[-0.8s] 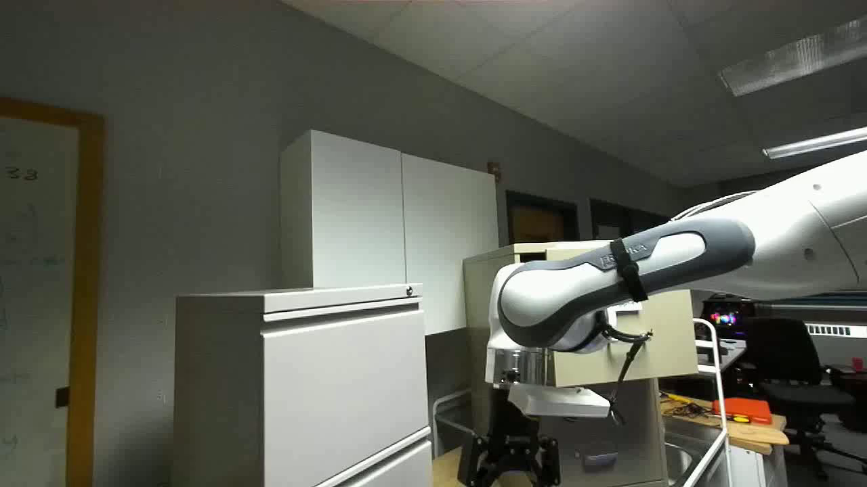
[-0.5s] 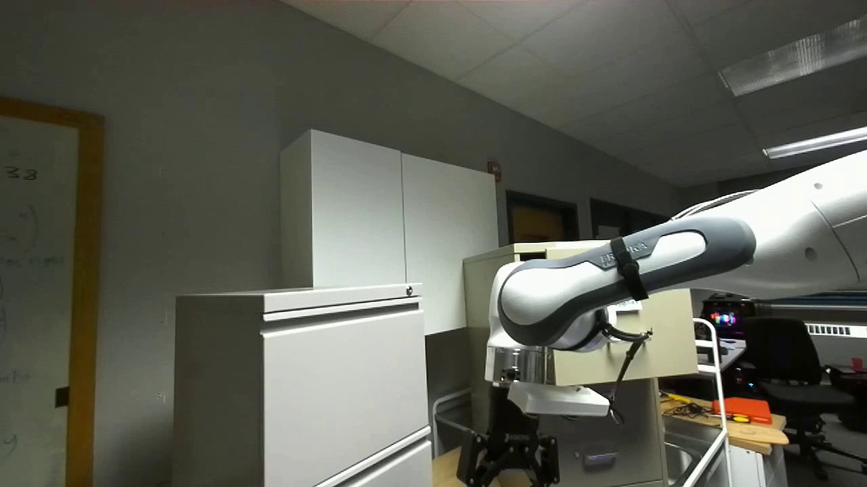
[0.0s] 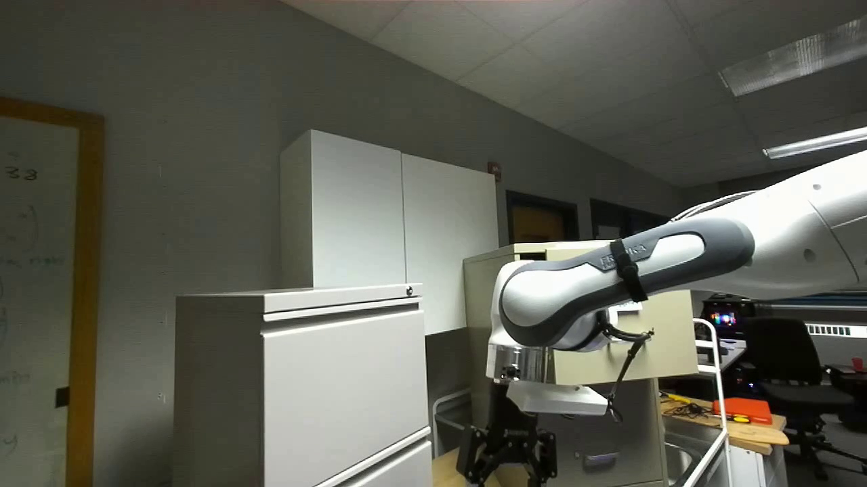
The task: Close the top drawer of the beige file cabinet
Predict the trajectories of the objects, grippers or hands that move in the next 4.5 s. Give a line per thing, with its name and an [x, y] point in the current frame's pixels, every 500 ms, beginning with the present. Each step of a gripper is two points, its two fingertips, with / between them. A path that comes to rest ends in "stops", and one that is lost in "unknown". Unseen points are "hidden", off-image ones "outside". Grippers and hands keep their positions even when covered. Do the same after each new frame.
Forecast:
beige file cabinet drawer: [612, 315] [612, 315] [612, 315] [612, 315] [612, 315] [612, 315] [612, 315] [605, 313] [598, 312] [591, 310]
gripper: outside [517, 455]/[488, 451] [546, 408]/[545, 408] [588, 383]/[588, 383] [587, 342]/[587, 342] [584, 319]/[584, 319] [566, 310]/[565, 310] [560, 309]/[560, 309] [549, 307]/[549, 307] [543, 306]/[543, 306]

